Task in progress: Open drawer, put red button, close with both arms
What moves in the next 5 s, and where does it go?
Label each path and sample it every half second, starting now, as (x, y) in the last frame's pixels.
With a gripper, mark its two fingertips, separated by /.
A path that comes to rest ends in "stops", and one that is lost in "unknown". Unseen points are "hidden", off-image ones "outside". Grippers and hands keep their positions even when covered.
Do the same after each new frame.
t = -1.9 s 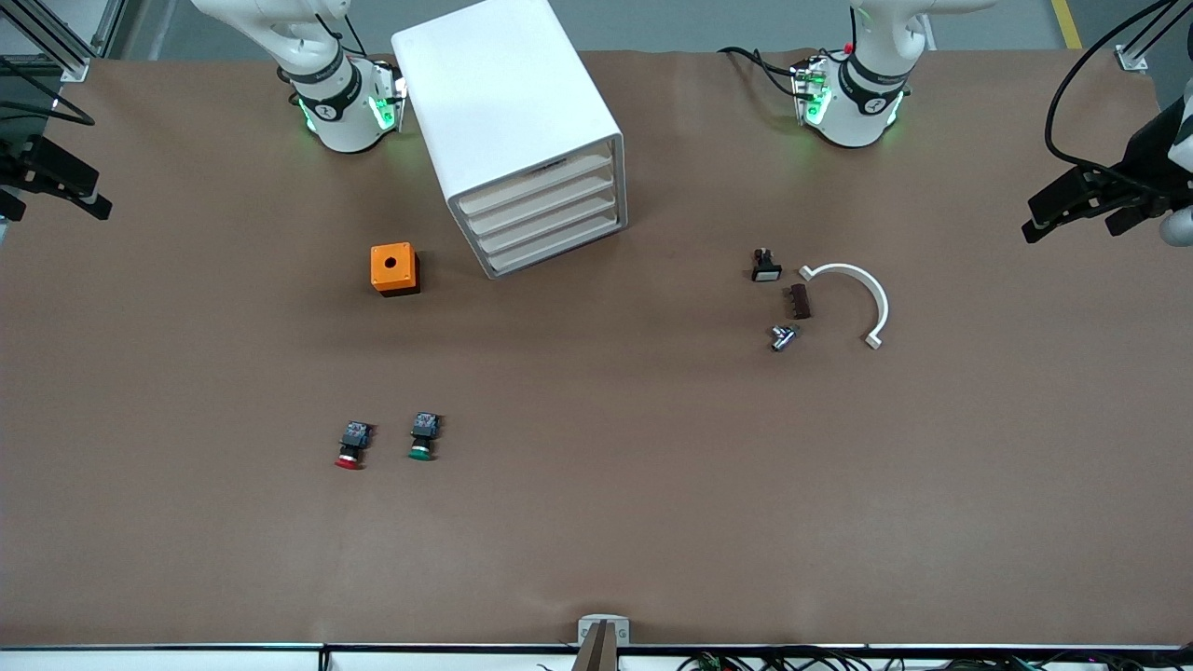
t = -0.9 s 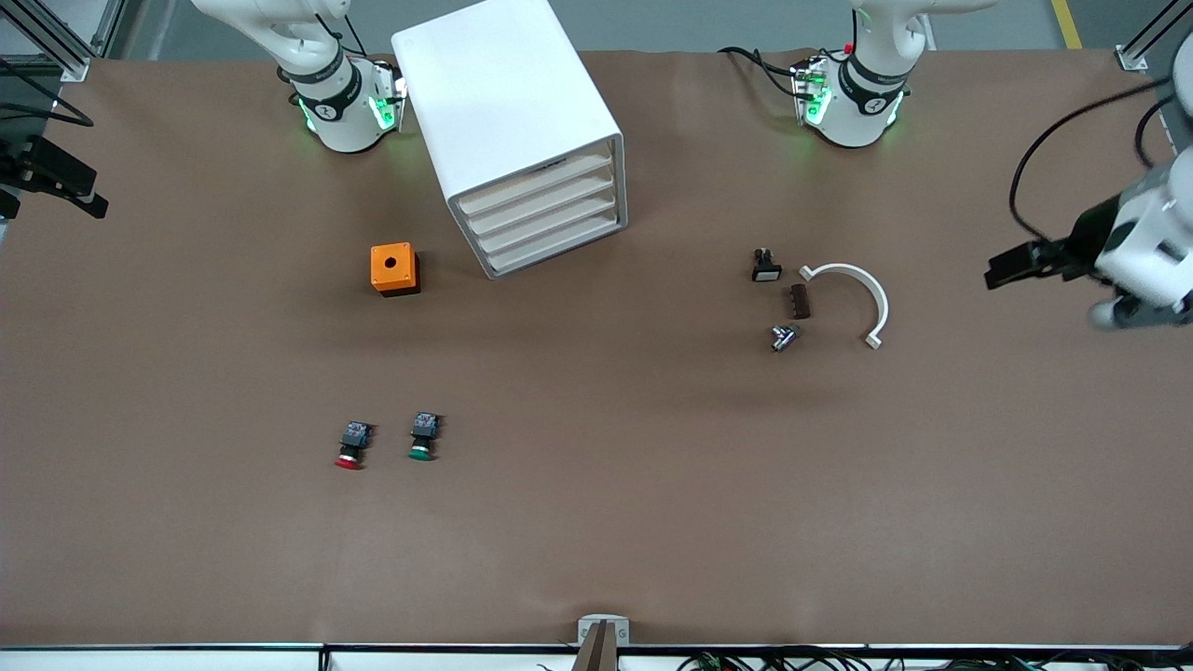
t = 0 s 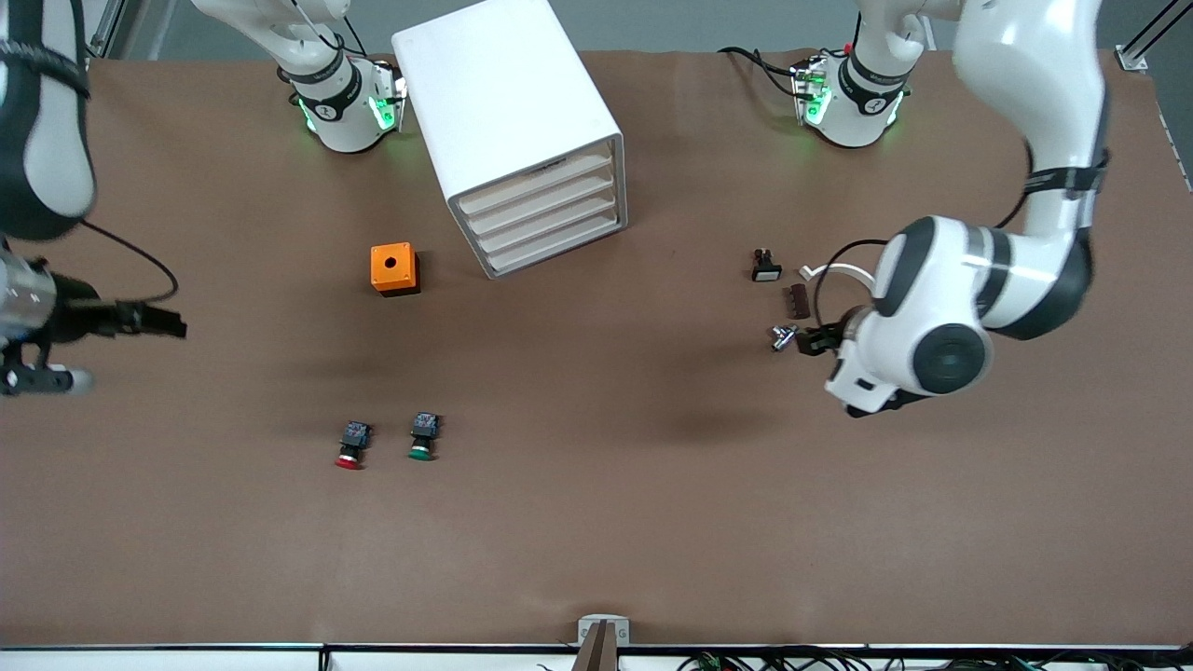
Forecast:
red push button: (352, 444) (352, 444) (352, 444) (352, 444) (348, 440) (341, 429) (395, 386) (449, 342) (502, 300) (531, 273) (560, 246)
white cabinet drawer: (520, 149) (520, 149) (520, 149) (520, 149) (520, 149) (520, 149) (520, 149) (520, 149) (521, 151) (534, 179) (546, 208)
robot's left gripper: (809, 334)/(865, 316) (720, 334)/(764, 299) (660, 308)/(682, 257) (613, 268)/(622, 222) (594, 239)/(596, 209) (584, 218)/(584, 198) (572, 193)/(571, 178) (565, 178)/(564, 174) (572, 190)/(572, 188) (594, 226)/(593, 223) (611, 253)/(611, 246)
robot's right gripper: (116, 330)/(180, 331) (212, 389)/(268, 398) (277, 425)/(329, 434) (323, 436)/(369, 448) (331, 434)/(369, 445) (332, 415)/(352, 423) (376, 350)/(394, 366) (467, 312)/(482, 330) (507, 286)/(521, 305) (529, 267)/(542, 286) (563, 241)/(575, 259)

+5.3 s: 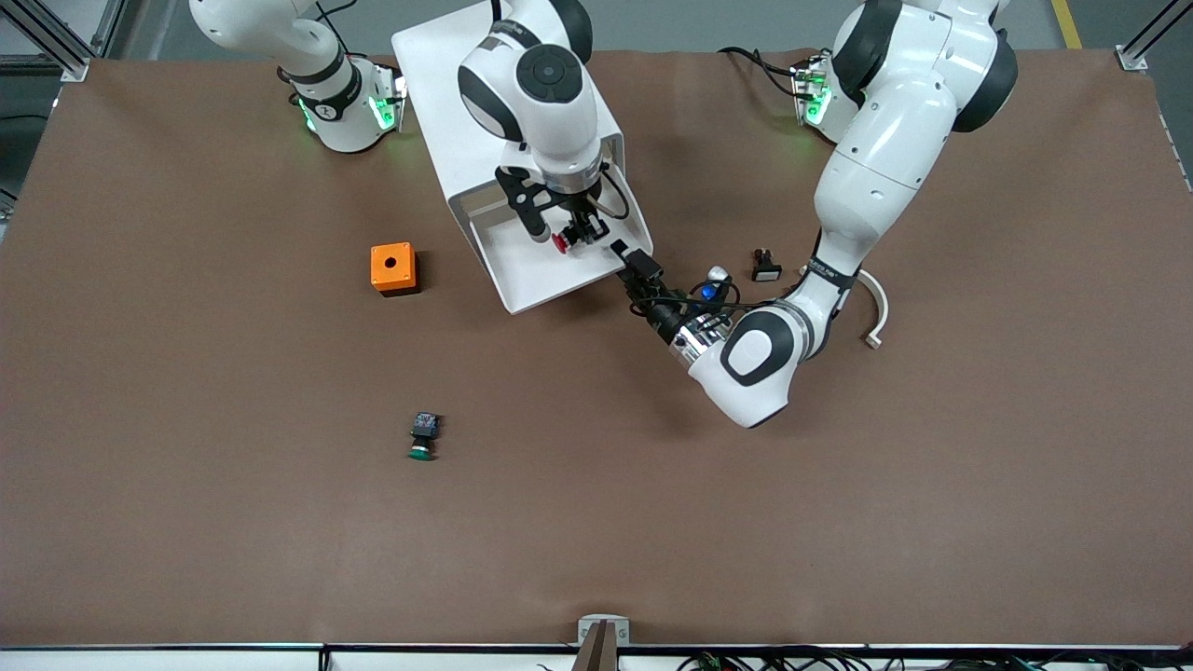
white cabinet drawer: (554, 224) (554, 224) (554, 224) (554, 224) (554, 224) (552, 219) (540, 194) (529, 169) (520, 149) stops
robot's left gripper: (614, 262)/(613, 244) (627, 304)/(643, 265) (641, 334)/(670, 289) (624, 372)/(659, 331) (601, 365)/(643, 334) (576, 314)/(621, 290) (556, 273)/(603, 254) (543, 250)/(589, 230) (535, 232)/(578, 208) (535, 229)/(577, 205) (544, 246)/(587, 221)
robot's right gripper: (579, 220)/(591, 238) (574, 209)/(595, 243) (479, 255)/(520, 292) (270, 323)/(328, 338) (132, 289)/(200, 293) (81, 278)/(155, 281) (61, 249)/(138, 253) (36, 207)/(118, 211) (33, 195)/(112, 200) (43, 185)/(123, 187) (37, 188)/(117, 191)

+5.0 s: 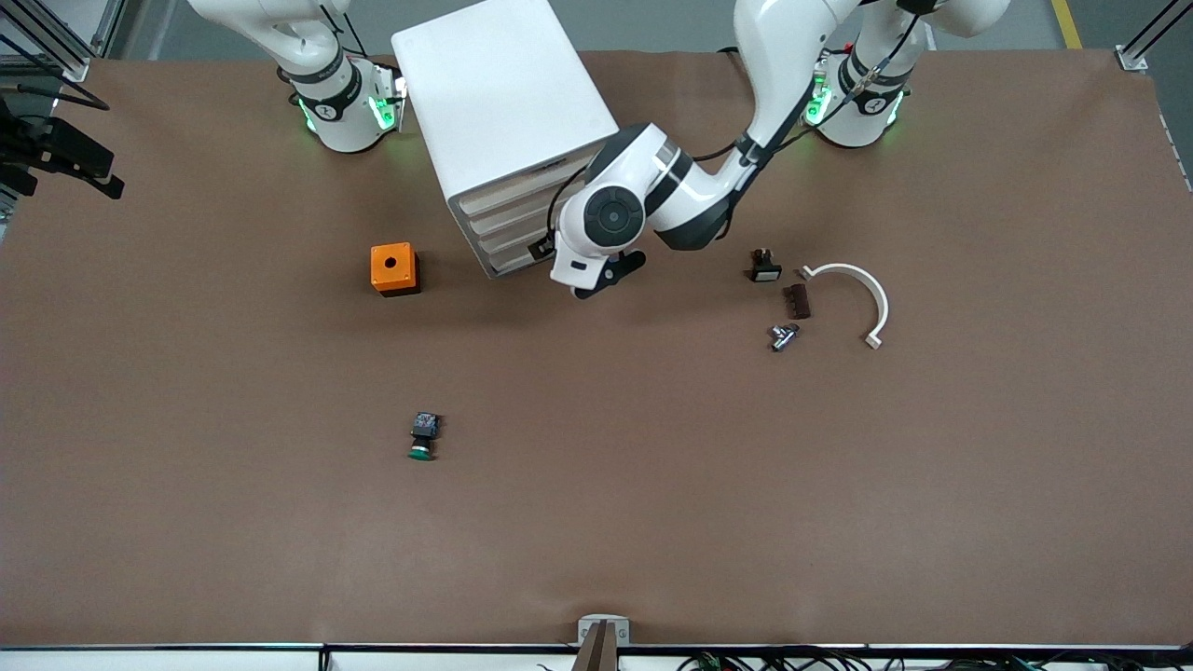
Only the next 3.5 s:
robot's left gripper: (542, 243)/(585, 218) (637, 332)/(681, 297) (776, 322)/(828, 288) (899, 289)/(961, 267) (945, 259)/(1012, 245) (989, 214)/(1056, 205) (1005, 225)/(1074, 217) (1018, 253)/(1089, 246)

